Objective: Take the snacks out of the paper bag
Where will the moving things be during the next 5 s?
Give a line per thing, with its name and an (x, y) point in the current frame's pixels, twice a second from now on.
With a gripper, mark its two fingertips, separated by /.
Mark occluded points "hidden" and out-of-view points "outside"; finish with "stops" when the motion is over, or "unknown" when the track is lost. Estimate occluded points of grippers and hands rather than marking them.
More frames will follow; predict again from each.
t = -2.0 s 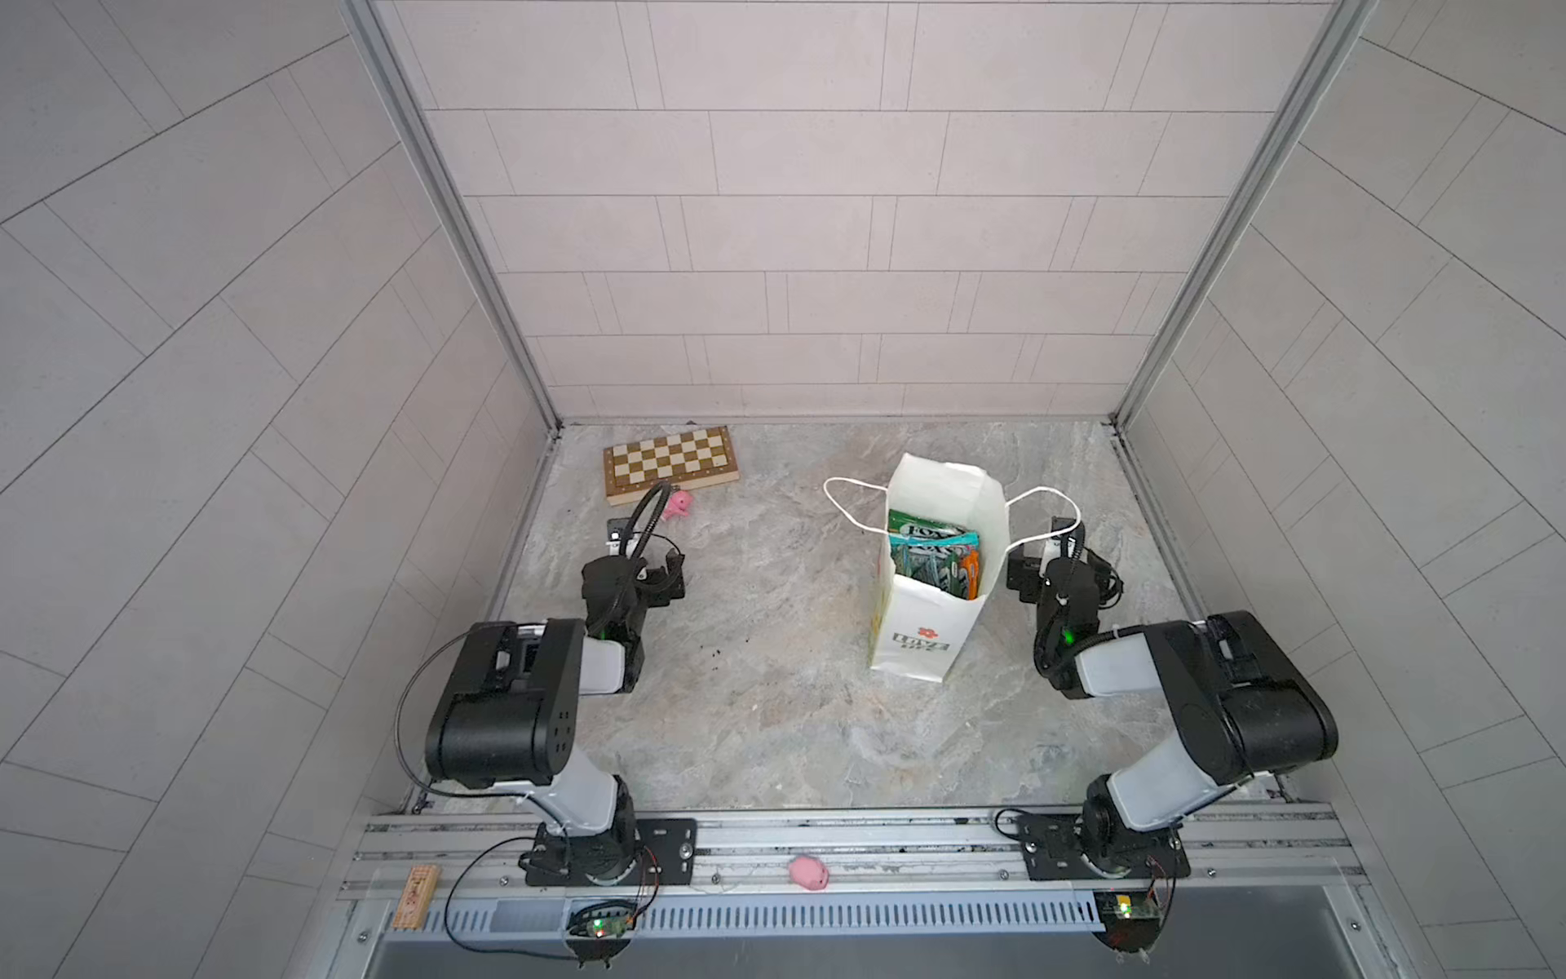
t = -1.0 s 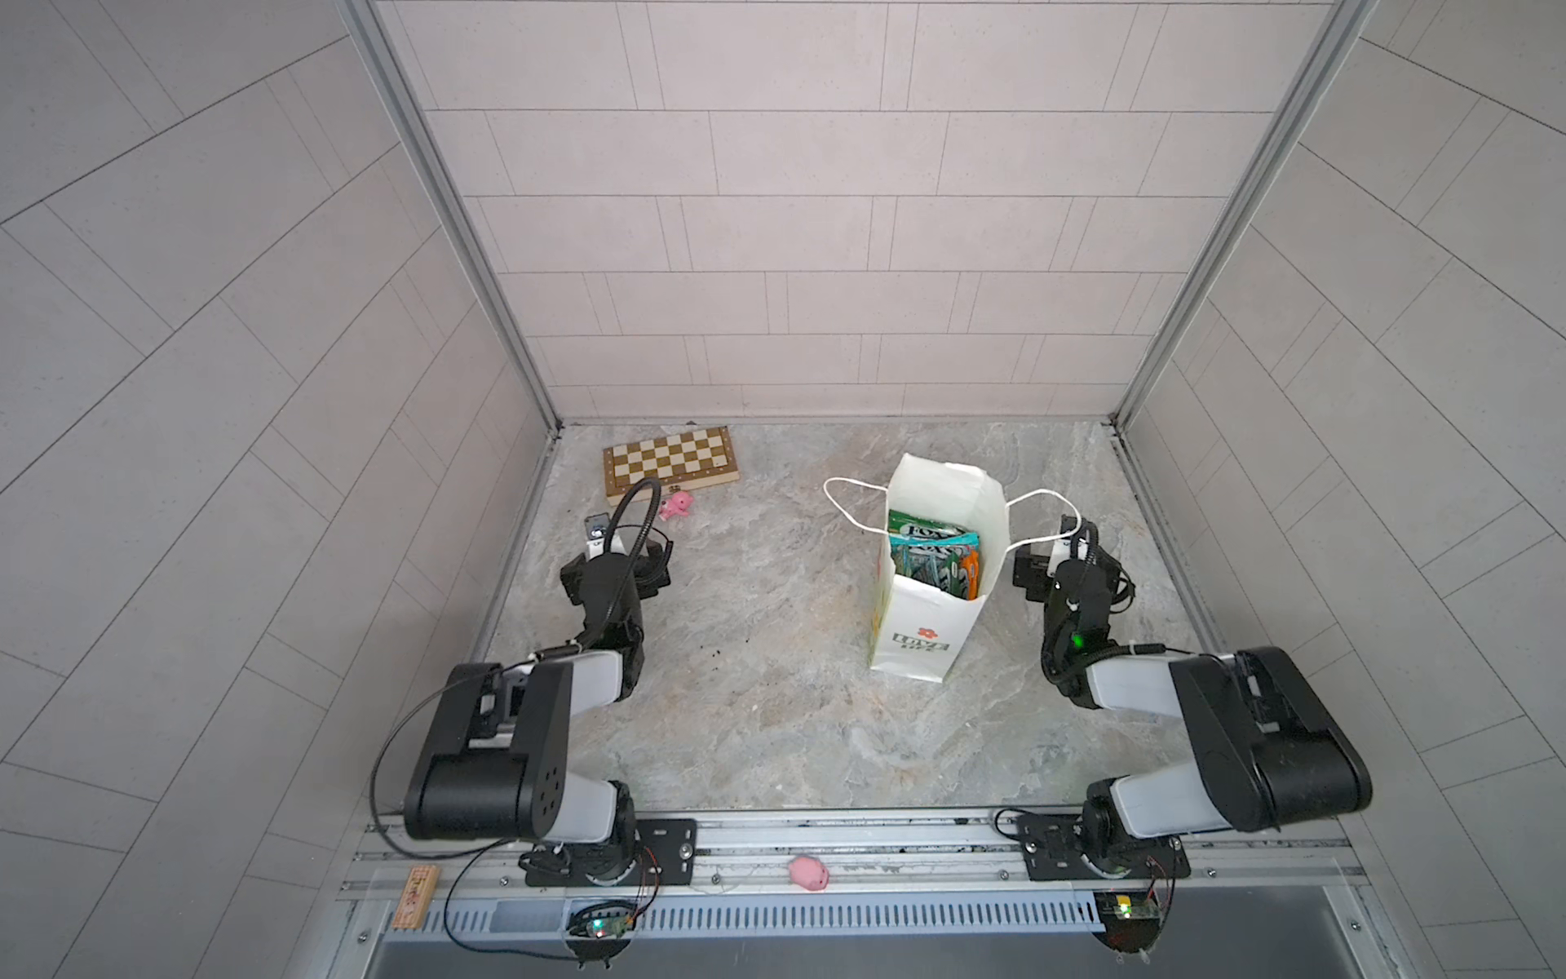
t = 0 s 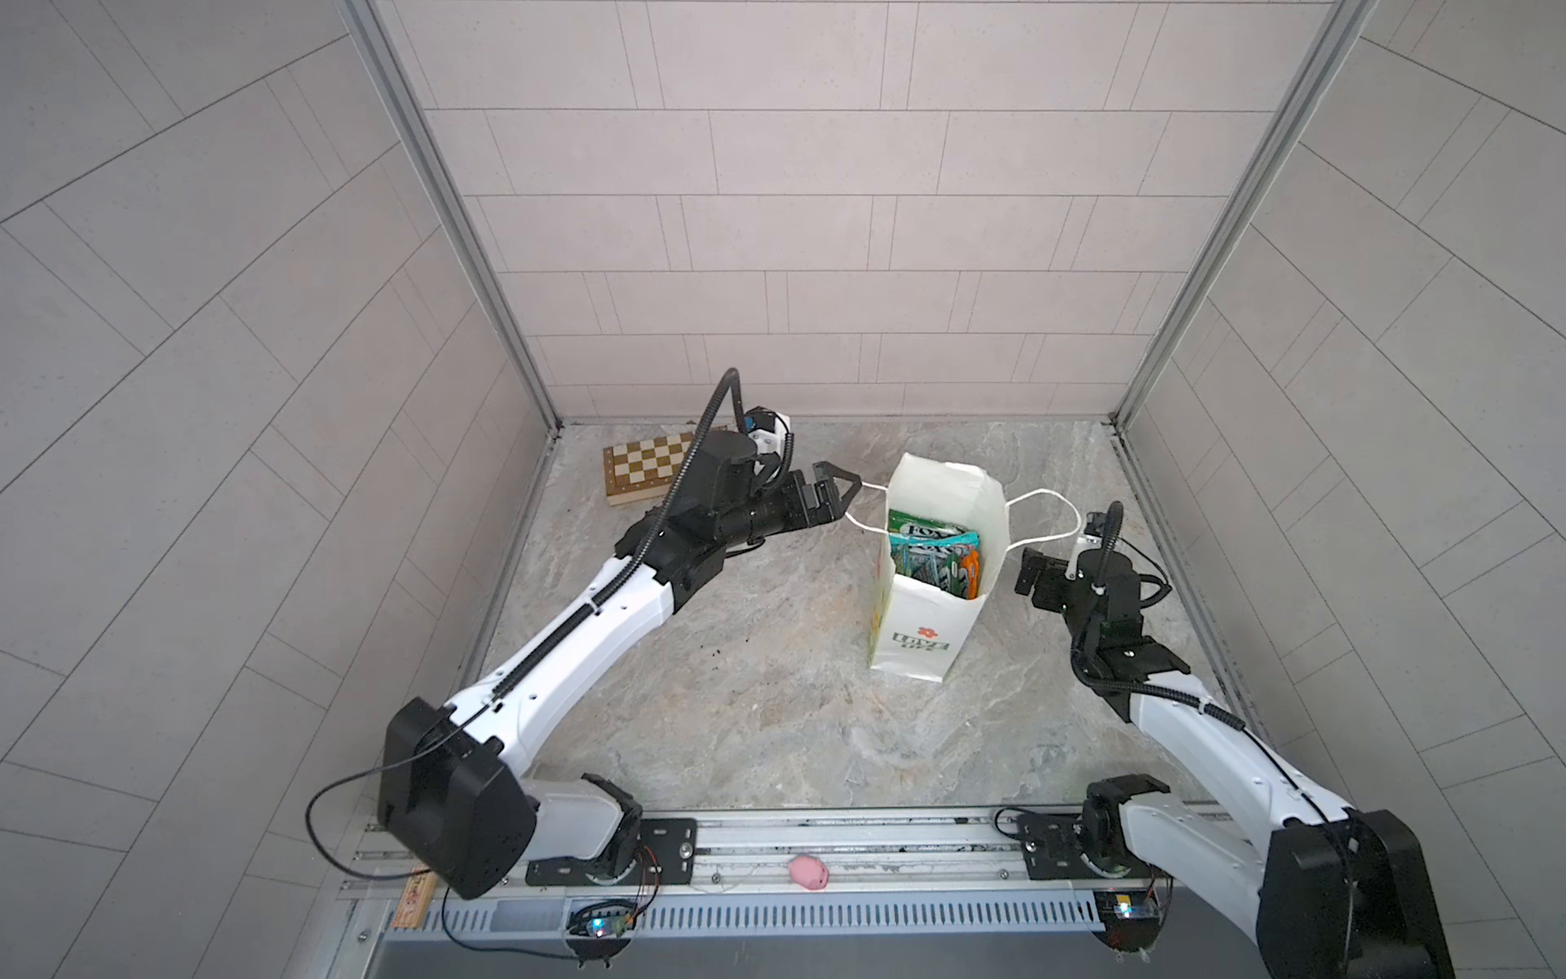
white paper bag: (937, 568) (937, 568) (937, 568) (912, 565) (871, 560) (794, 538) (754, 519) (762, 523) (784, 553) (791, 573) (788, 583)
teal candy packet: (932, 556) (932, 556) (932, 556) (908, 552) (869, 546) (796, 528) (753, 510) (769, 517) (791, 539) (804, 553) (809, 560)
green and yellow candy packet: (925, 531) (925, 531) (925, 531) (902, 528) (864, 524) (795, 507) (760, 495) (772, 502) (799, 525) (811, 539) (812, 546)
green and yellow candy packet: (935, 570) (935, 570) (935, 570) (911, 567) (871, 560) (793, 544) (748, 529) (760, 535) (773, 562) (785, 576) (795, 580)
orange snack packet: (969, 573) (969, 573) (969, 573) (943, 570) (900, 565) (827, 551) hidden (784, 543) (792, 578) (800, 595) (807, 600)
left gripper: (859, 475)/(844, 509) (876, 477)/(865, 497) (880, 479)/(876, 486) (853, 472)/(850, 481) (810, 463)/(807, 475) (754, 439)/(752, 451) (744, 427)/(742, 439) (754, 438)/(751, 450) (792, 475)/(788, 487) (817, 489)/(812, 501) (830, 489)/(825, 498)
right gripper: (1018, 565)/(1025, 551) (1013, 569)/(1018, 554) (1004, 576)/(1010, 560) (968, 593)/(975, 575) (918, 609)/(925, 592) (828, 587)/(835, 570) (776, 573)/(778, 558) (840, 601)/(838, 586) (918, 574)/(917, 559) (901, 578)/(913, 556) (833, 599)/(857, 565)

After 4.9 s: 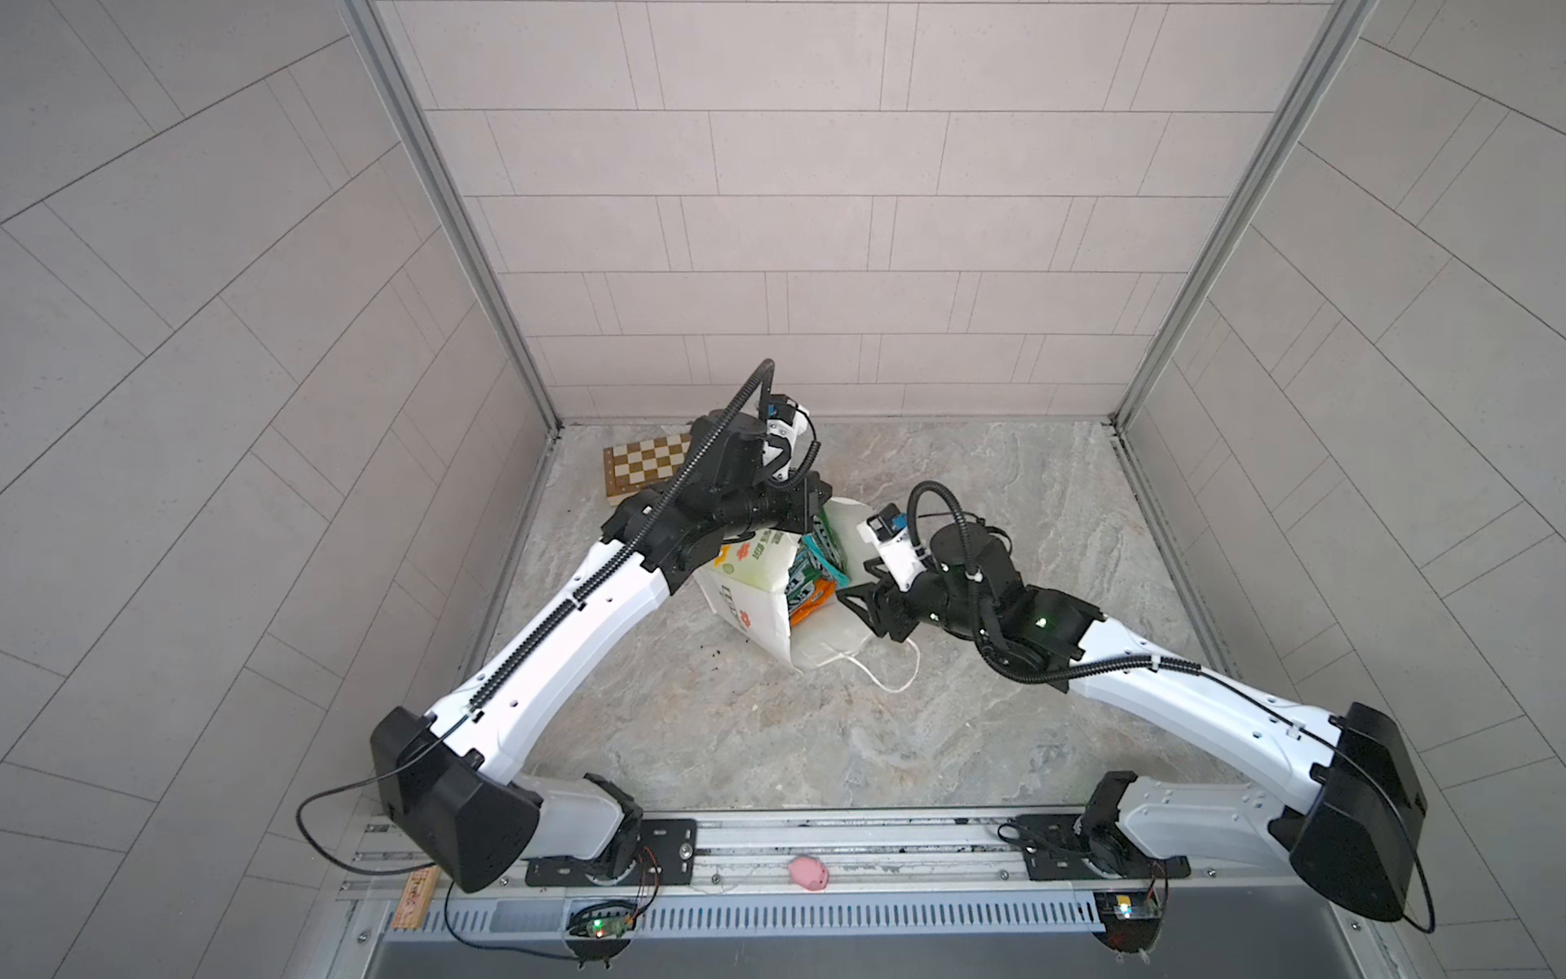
teal candy packet: (810, 560) (805, 560) (805, 563) (805, 563) (805, 563) (812, 558) (828, 549) (850, 548) (906, 530) (953, 503) (942, 507)
right gripper: (837, 597)/(864, 565) (820, 605)/(830, 563) (810, 587)/(817, 553) (806, 580)/(813, 553) (804, 572)/(809, 558) (815, 565)/(820, 558) (843, 559)/(848, 551) (885, 547)/(890, 539) (947, 523)/(952, 516) (990, 508)/(994, 500) (962, 519)/(964, 509)

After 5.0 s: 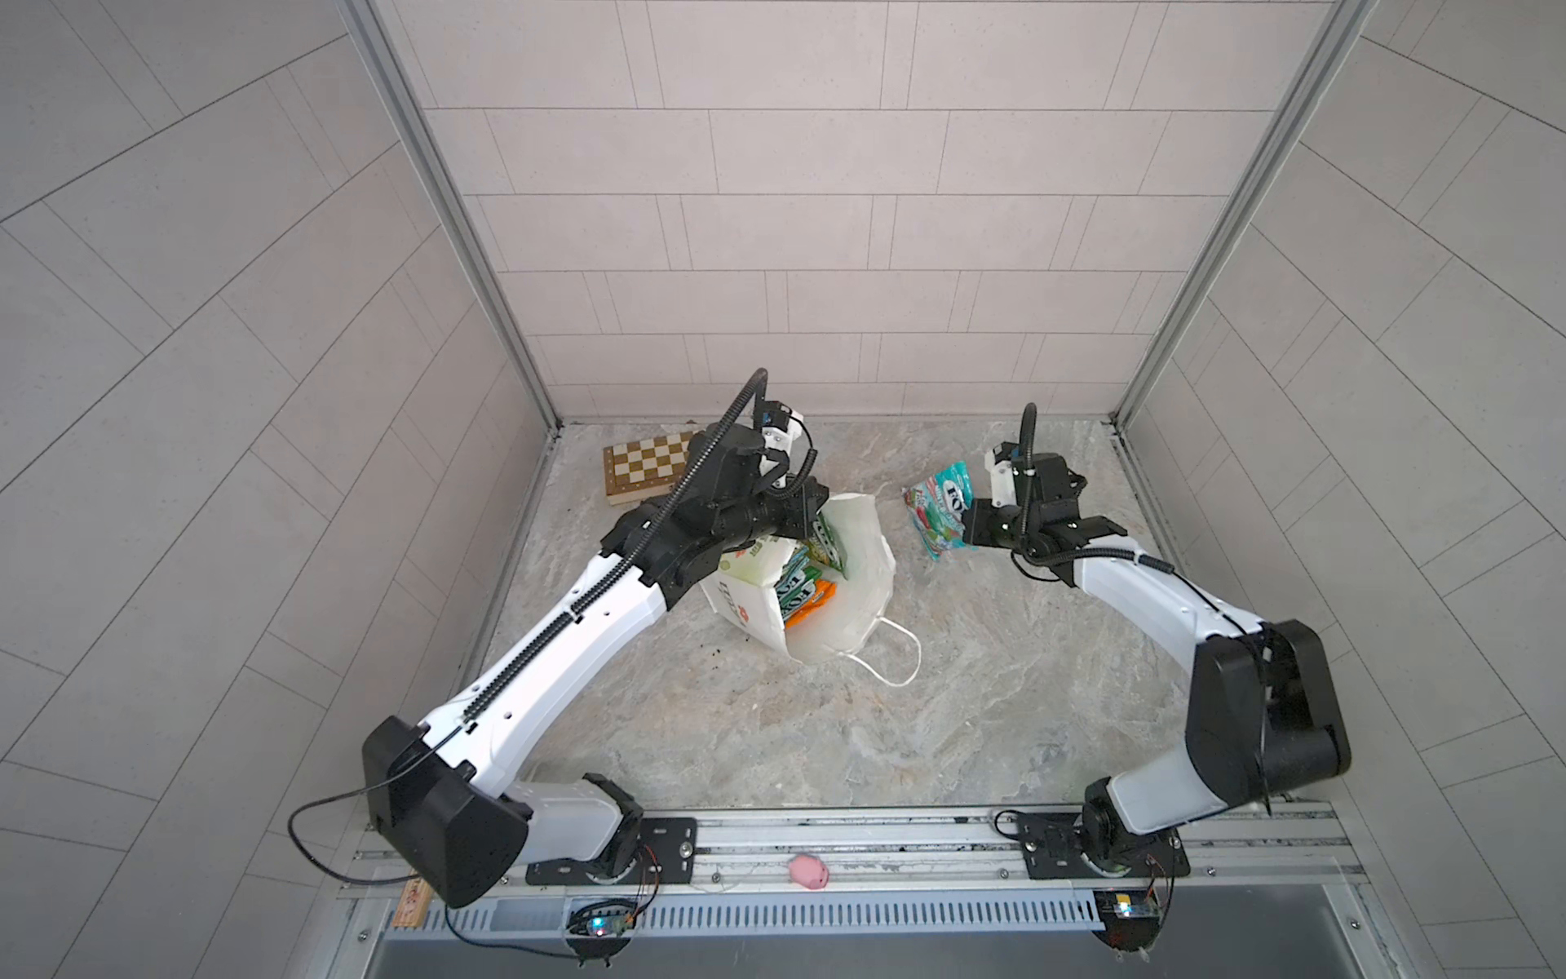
right gripper: (962, 519)/(964, 509) (949, 504)/(951, 496) (938, 514)/(941, 507) (948, 525)/(959, 507) (926, 539)/(948, 520) (881, 573)/(905, 548) (847, 593)/(863, 559) (823, 599)/(832, 561) (814, 585)/(820, 550) (807, 575)/(812, 548) (805, 560)/(810, 551)

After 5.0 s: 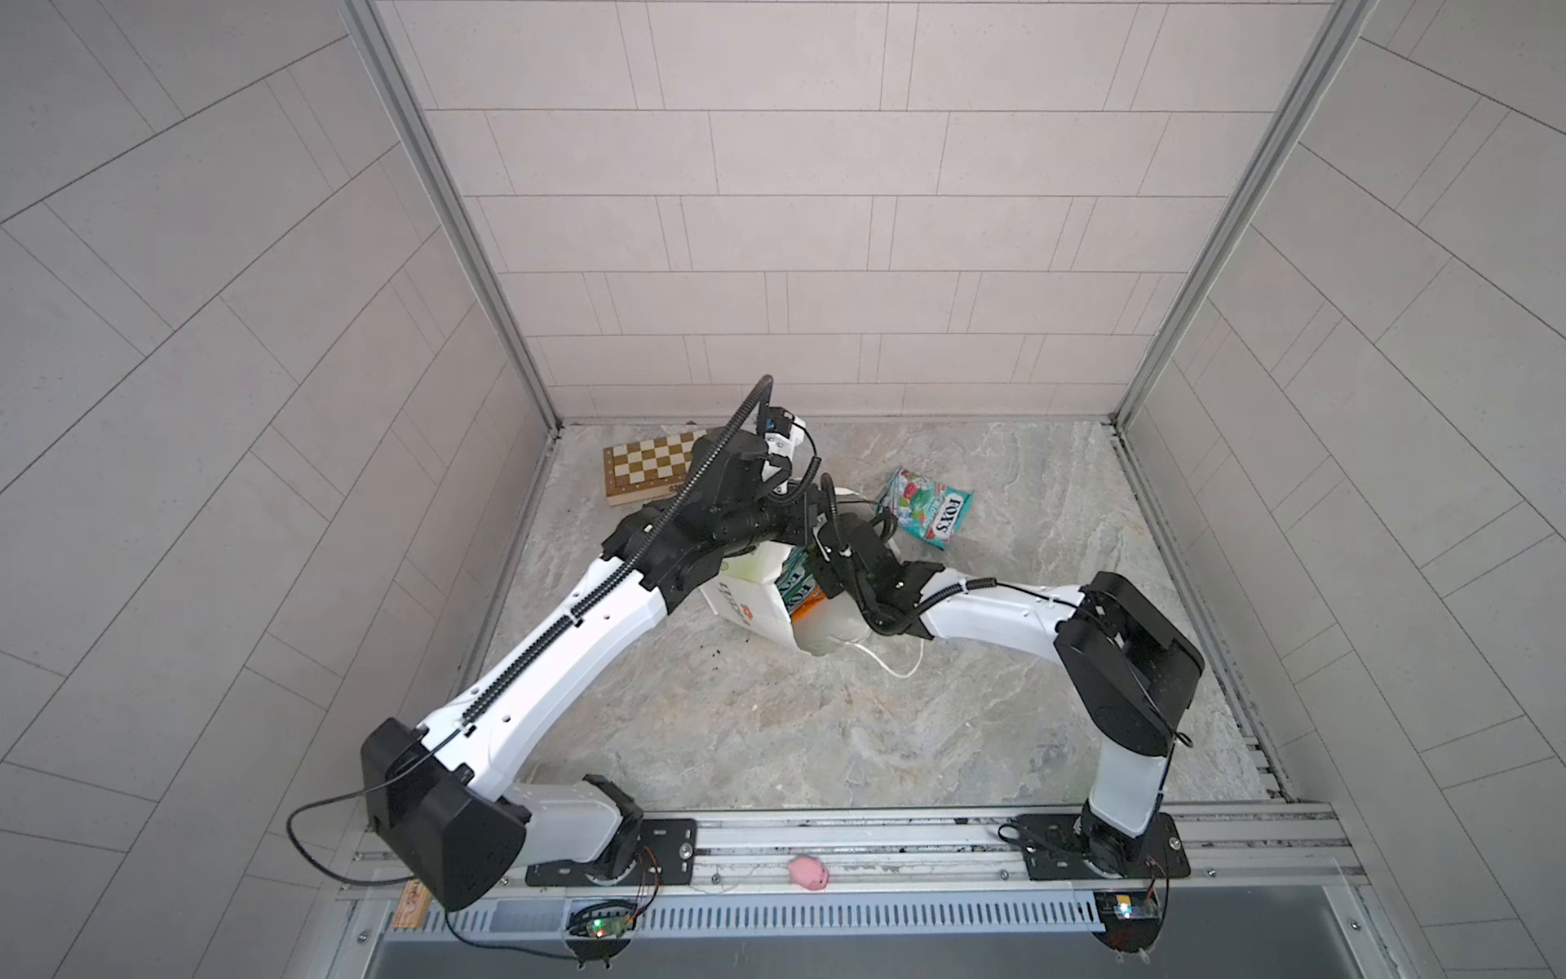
green and yellow candy packet: hidden (817, 553) (835, 545) (855, 546) (894, 531) (969, 494) (992, 503) (1006, 512) (1013, 522) (1021, 531) (1029, 534)
right gripper: (805, 560)/(810, 551) (817, 558)/(822, 551) (851, 550)/(856, 543) (886, 543)/(891, 536) (930, 520)/(935, 513) (1001, 487)/(1006, 480) (1013, 508)/(1016, 499) (1024, 519)/(1027, 509) (1032, 522)/(1035, 513) (1040, 525)/(1042, 515) (1041, 528)/(1048, 512)

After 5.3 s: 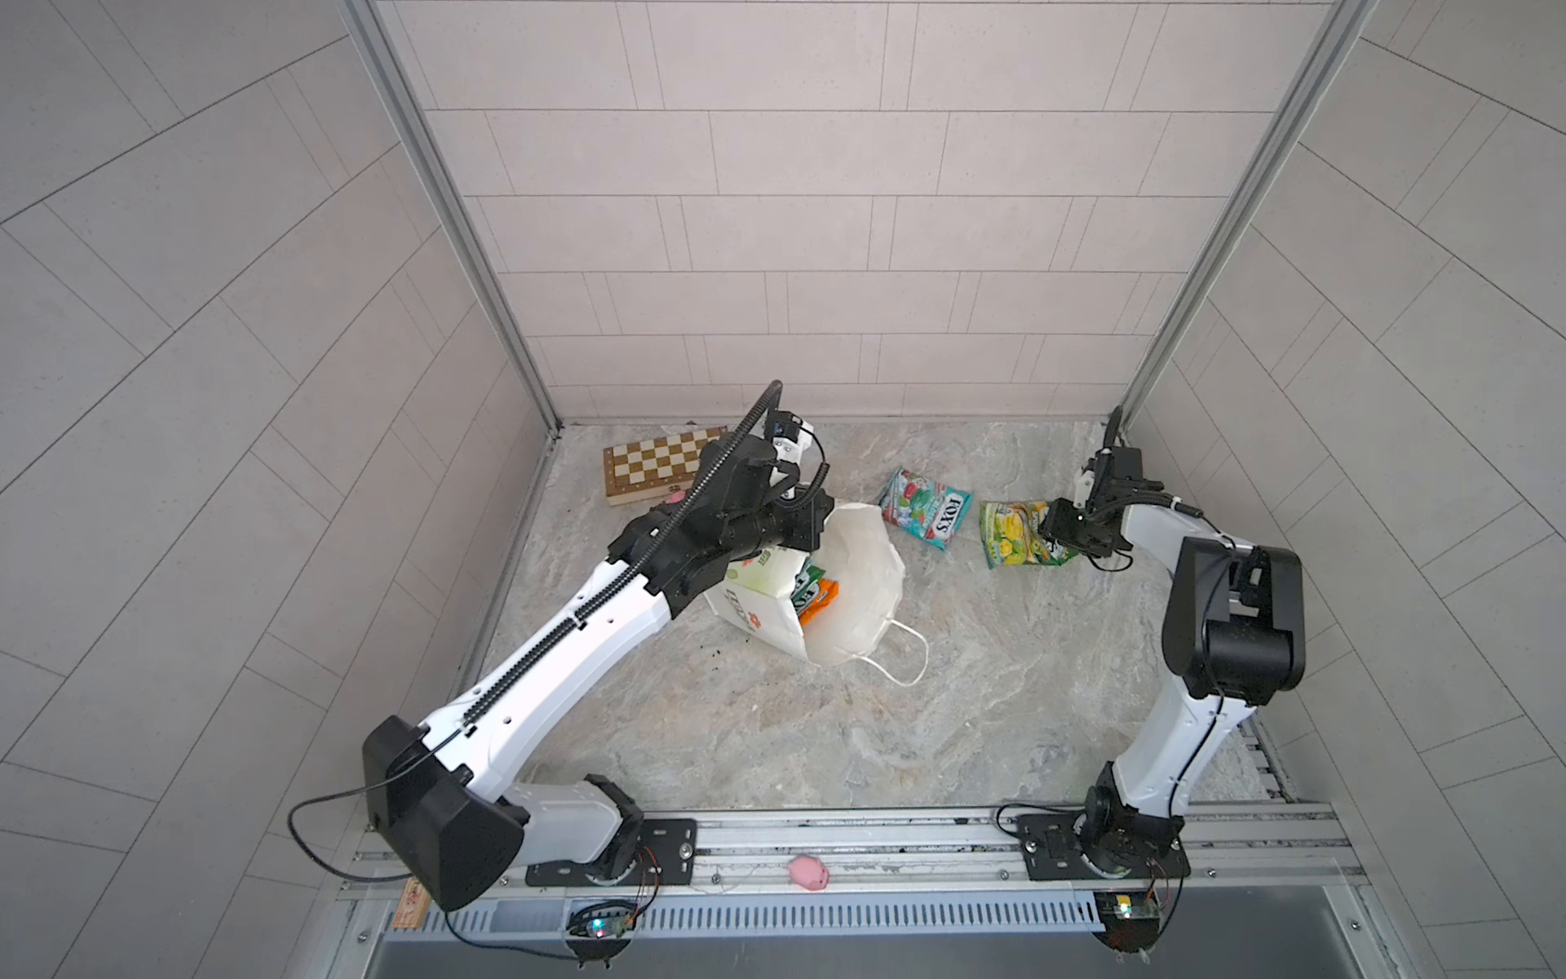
right gripper: (1037, 531)/(1050, 507) (980, 549)/(997, 523) (919, 566)/(940, 543) (859, 585)/(883, 564) (810, 612)/(832, 587) (792, 599)/(806, 574) (788, 596)/(799, 574) (796, 592)/(802, 575) (802, 585)/(804, 576) stops

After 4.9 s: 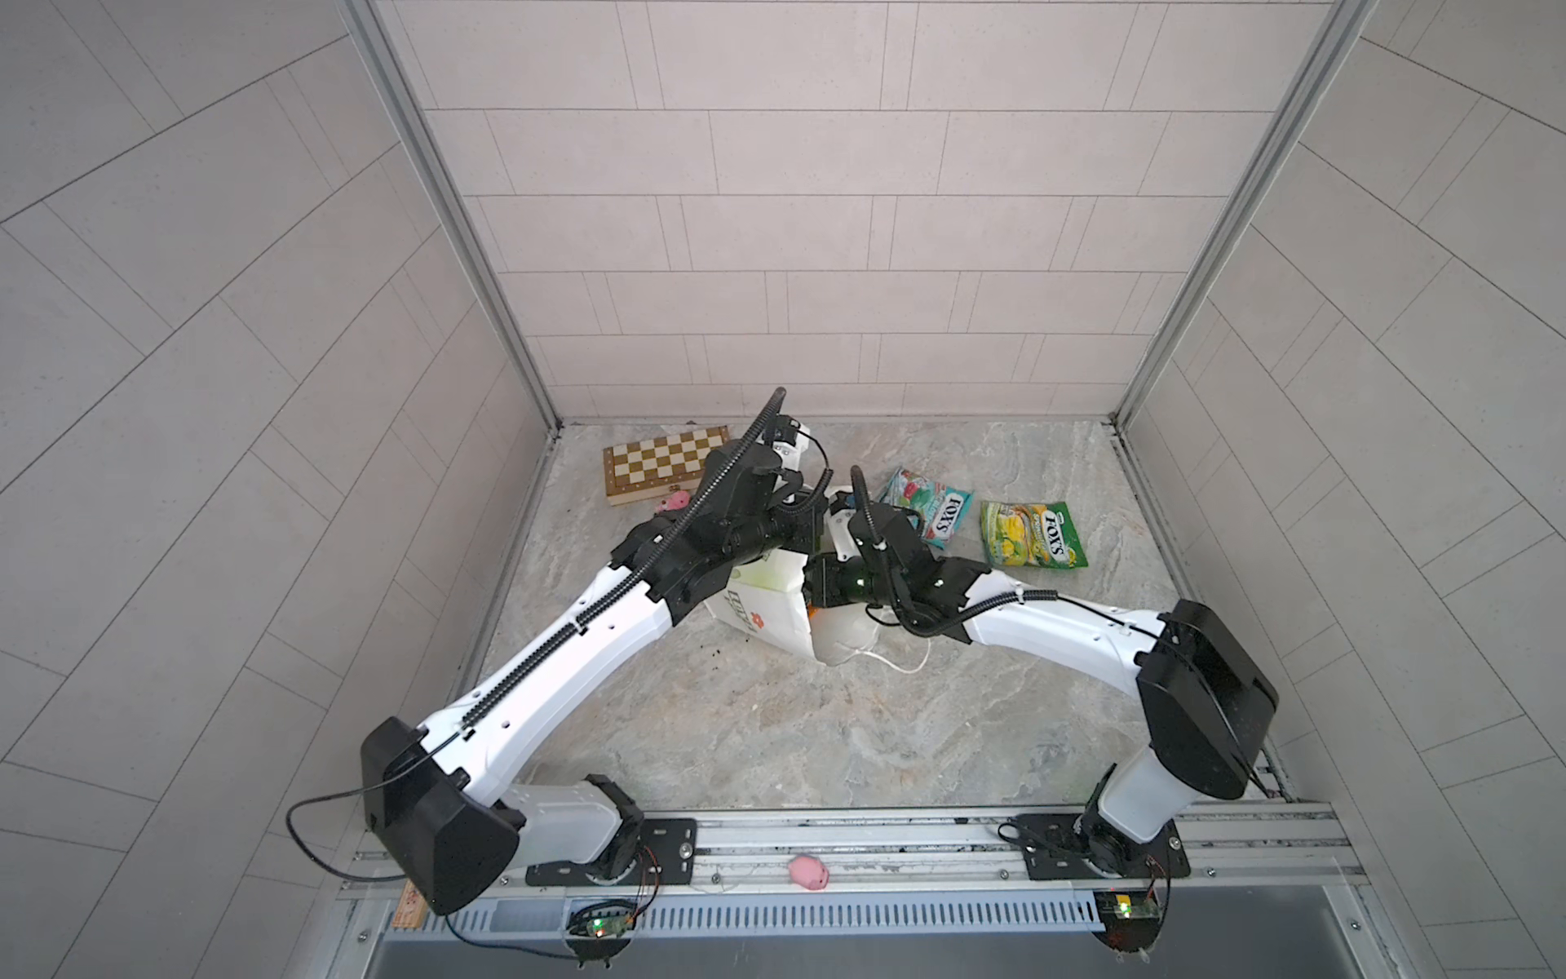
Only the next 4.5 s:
green and yellow candy packet: (812, 580) (836, 578) (884, 562) (952, 536) (993, 545) (942, 560) (916, 558) (919, 574) stops
right gripper: (803, 585)/(805, 578) (833, 571)/(837, 564) (888, 559)/(893, 552) (962, 538)/(967, 531) (997, 546)/(1000, 539) (940, 559)/(942, 551) (906, 557)/(908, 550) (923, 569)/(926, 561) (934, 570)/(941, 560) (941, 562)/(954, 548)

